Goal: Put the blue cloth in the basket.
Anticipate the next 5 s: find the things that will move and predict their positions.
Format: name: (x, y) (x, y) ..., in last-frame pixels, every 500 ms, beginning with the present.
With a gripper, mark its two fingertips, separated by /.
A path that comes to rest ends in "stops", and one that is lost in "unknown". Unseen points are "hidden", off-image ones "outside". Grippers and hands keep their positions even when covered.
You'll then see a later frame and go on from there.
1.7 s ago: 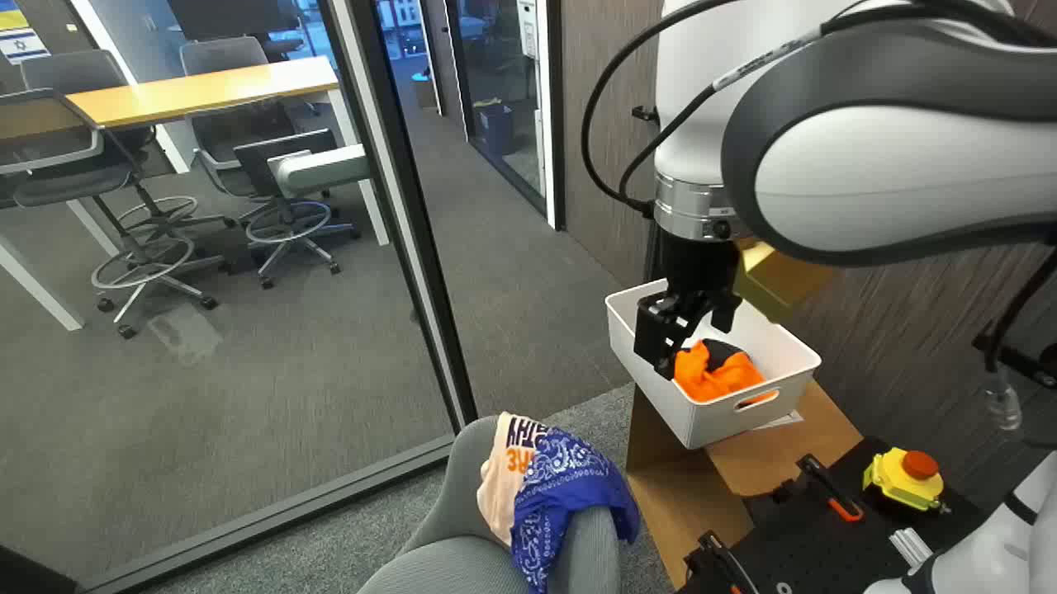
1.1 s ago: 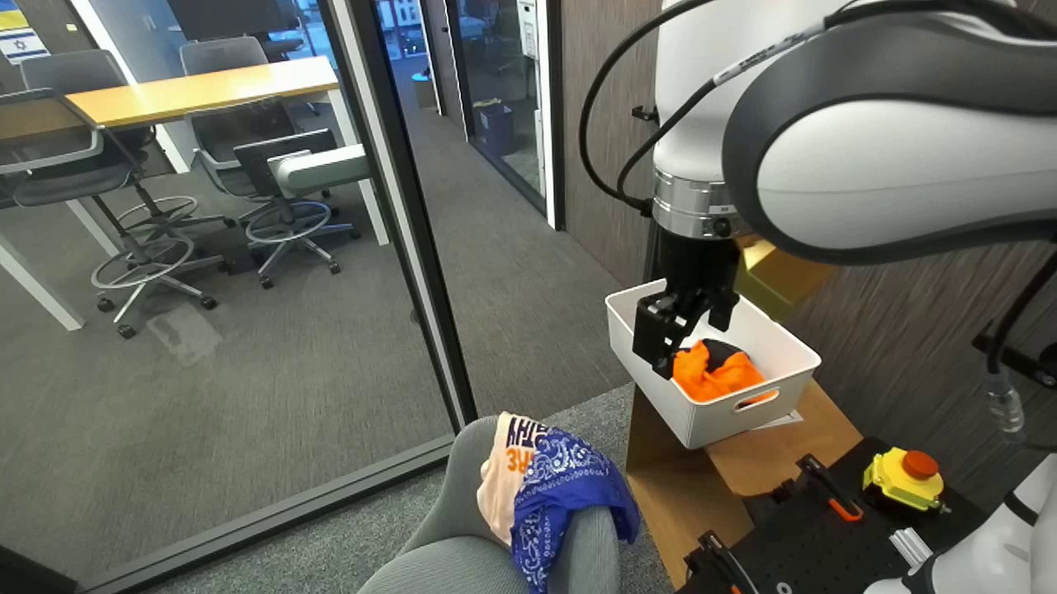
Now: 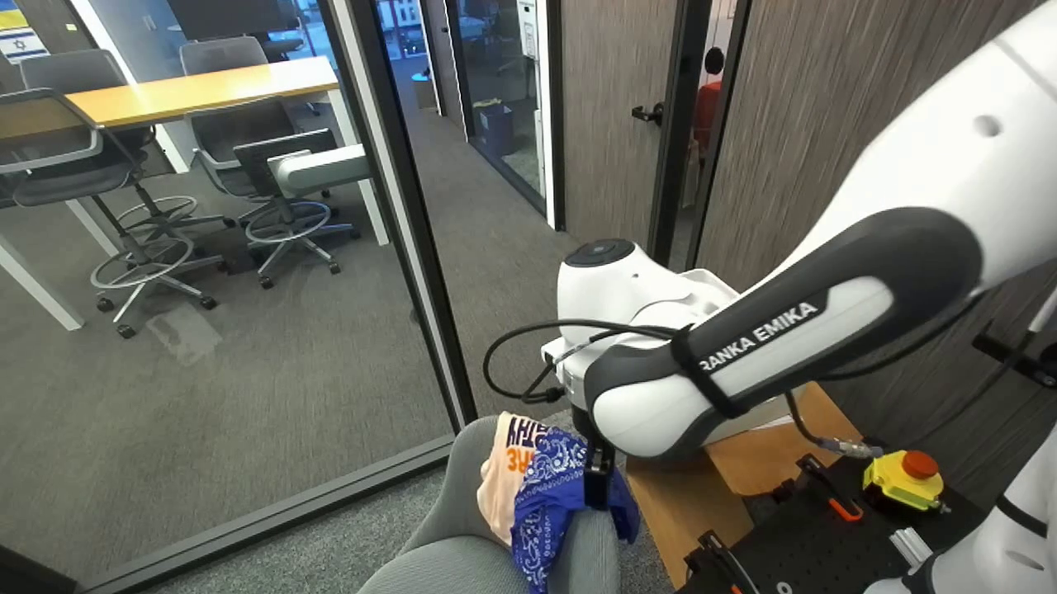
gripper: (607, 450)/(600, 503) (580, 510)/(588, 565) (566, 508)/(582, 564) (555, 499)/(573, 555) (553, 484)/(570, 538) (558, 478)/(574, 530) (549, 468)/(565, 520) (548, 460)/(563, 511) (546, 467)/(563, 518) (525, 496)/(546, 548) (506, 513)/(530, 565)

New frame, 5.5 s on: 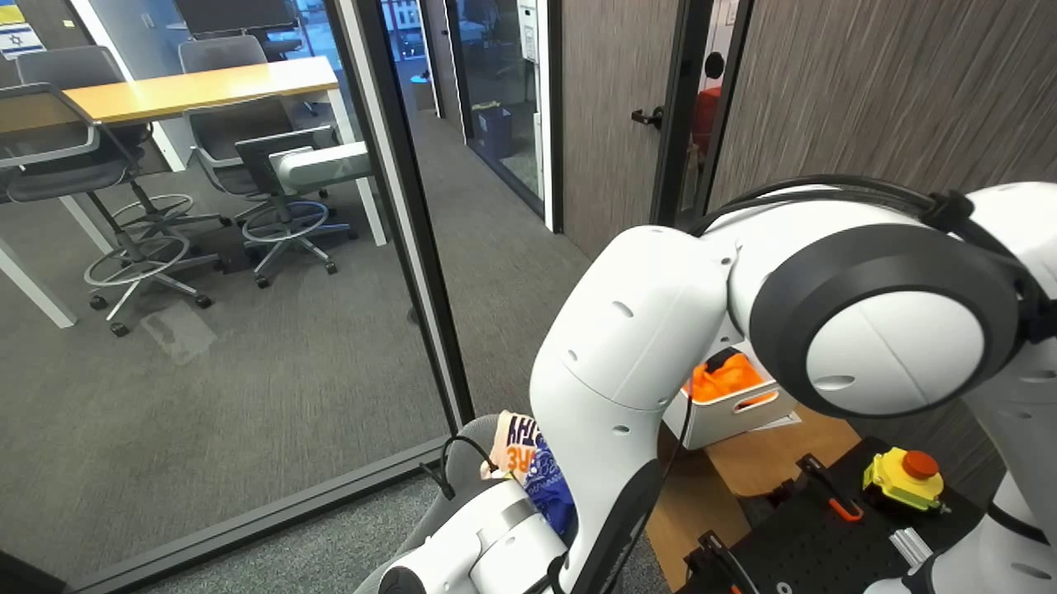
blue patterned bandana: (565, 493) (565, 493) (565, 493) (565, 493) (565, 493) (566, 493) (568, 493) (577, 486) (622, 444) (692, 385) (725, 363)
gripper: (516, 528)/(547, 576) (546, 501)/(578, 544) (549, 493)/(580, 538) (551, 476)/(579, 522) (553, 469)/(579, 516) (560, 476)/(575, 501) (562, 474)/(565, 478) (566, 464)/(568, 468) (628, 388)/(630, 392) (695, 302)/(697, 306) (728, 221)/(729, 225)

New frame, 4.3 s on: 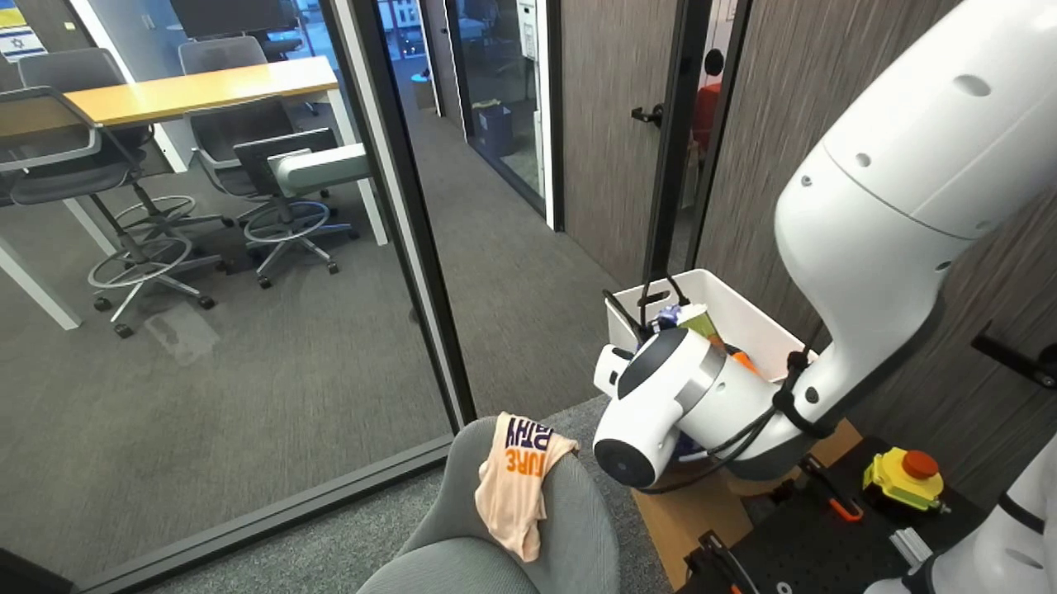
blue patterned bandana: (680, 393) (714, 371) (747, 349) (777, 328) (762, 324) (753, 319) (747, 325) (747, 337) (747, 343) (743, 349) (740, 354)
gripper: (678, 331)/(680, 335) (716, 245)/(717, 248) (767, 200)/(767, 204) (804, 214)/(802, 218) (794, 240)/(791, 243) (791, 257)/(788, 260) (782, 269)/(778, 271) (790, 272)/(764, 286) (776, 283)/(733, 303) (738, 328)/(697, 340) (724, 383)/(685, 392)

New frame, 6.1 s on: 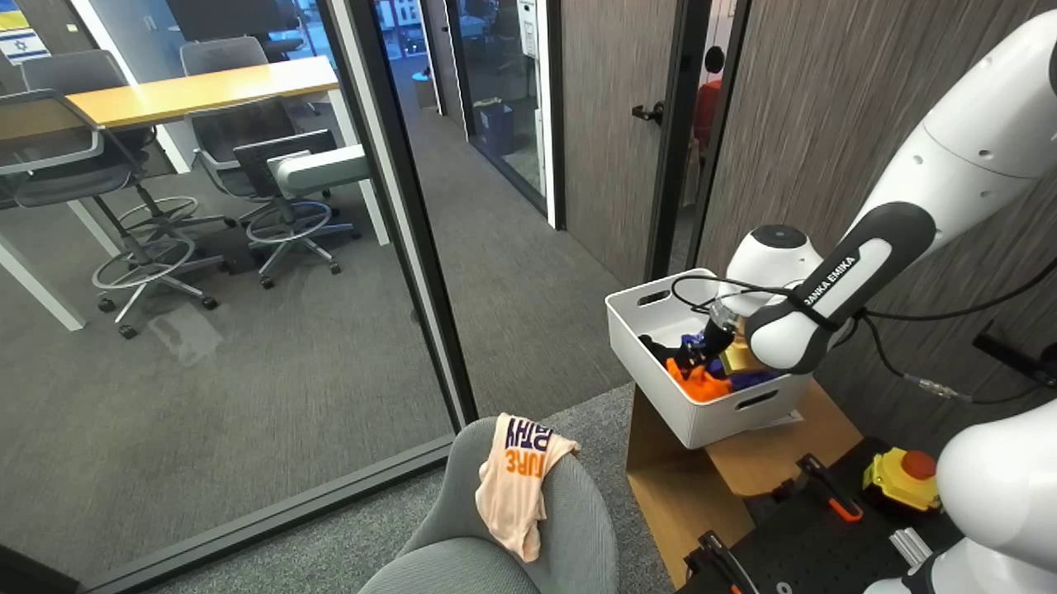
orange cloth: (704, 381) (704, 381) (704, 381) (704, 381) (703, 380) (700, 379) (698, 378) (695, 378) (694, 374) (682, 359) (664, 340)
gripper: (724, 370)/(685, 377) (726, 367)/(687, 374) (729, 372)/(690, 377) (727, 378)/(687, 383) (726, 384)/(687, 387) (716, 390)/(689, 392) (706, 390)/(701, 390) (702, 389)/(698, 390) (691, 376)/(687, 376) (684, 351)/(680, 349) (662, 321)/(658, 320)

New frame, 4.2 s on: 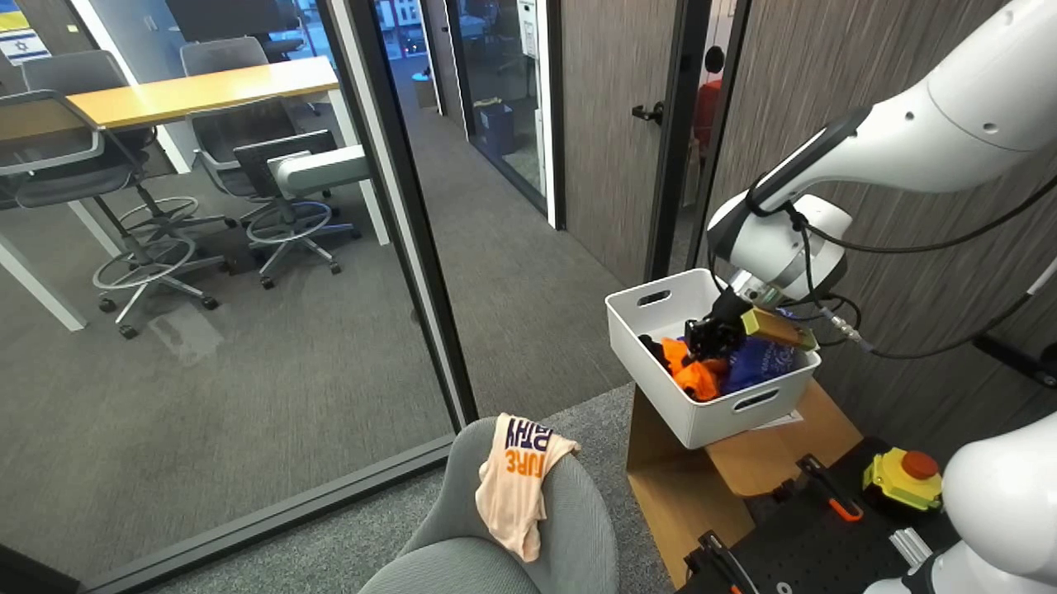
orange cloth: (694, 371) (675, 352) (645, 332) (603, 319) (587, 352) (595, 407) (601, 447) (595, 478) (589, 482) stops
gripper: (690, 368)/(686, 367) (677, 338)/(673, 337) (649, 311)/(645, 310) (613, 290)/(609, 290) (588, 317)/(585, 317) (603, 385)/(600, 386) (605, 427)/(602, 429) (596, 471)/(593, 473) (588, 476)/(585, 479) (580, 473)/(576, 475) (569, 474)/(566, 477)

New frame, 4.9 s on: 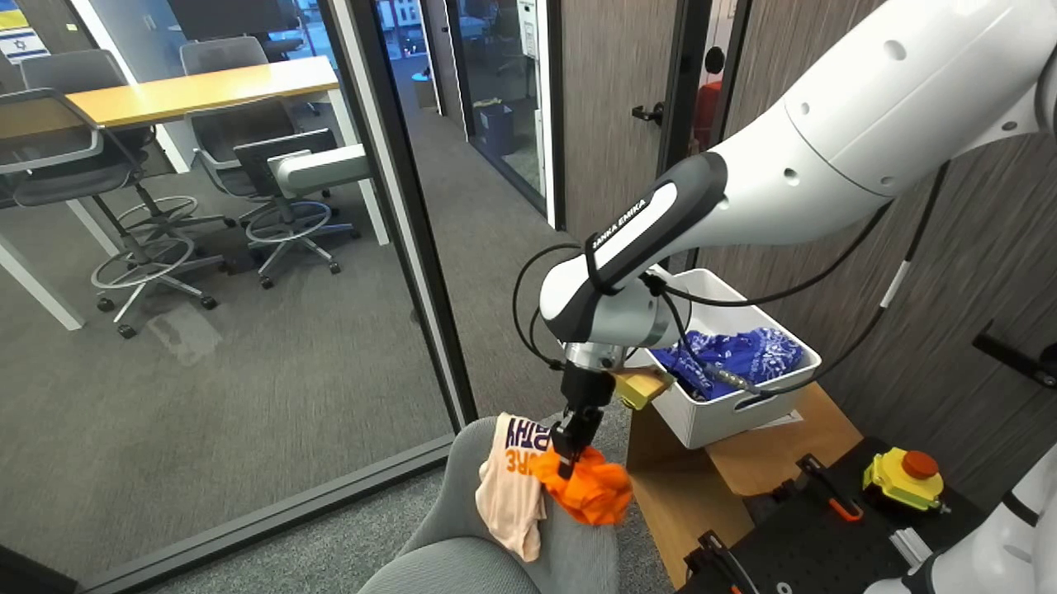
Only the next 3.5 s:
orange cloth: (585, 485) (583, 488) (575, 506) (567, 525) stops
gripper: (570, 474)/(567, 477) (571, 470)/(557, 482) (575, 460)/(548, 482) (581, 456)/(553, 481) (606, 442)/(574, 470) (653, 416)/(614, 451) (744, 358)/(705, 404) (883, 313)/(842, 360)

